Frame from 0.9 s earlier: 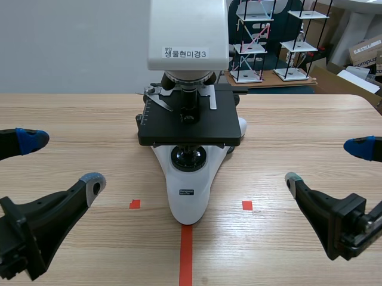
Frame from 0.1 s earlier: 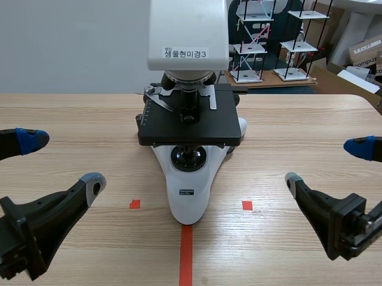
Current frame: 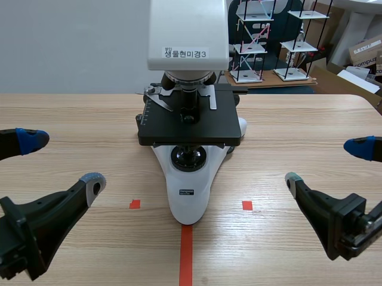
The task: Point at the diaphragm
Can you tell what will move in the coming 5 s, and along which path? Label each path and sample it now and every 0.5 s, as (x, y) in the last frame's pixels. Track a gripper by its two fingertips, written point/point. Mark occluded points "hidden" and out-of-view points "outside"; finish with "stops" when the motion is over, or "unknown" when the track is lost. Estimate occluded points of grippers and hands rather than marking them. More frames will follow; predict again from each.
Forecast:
left gripper: (47, 138)/(101, 178) (47, 138)/(101, 177) (52, 152)/(98, 186) (73, 223)/(90, 236) (101, 232)/(106, 235) (133, 199)/(138, 202) (157, 180)/(160, 183) stops

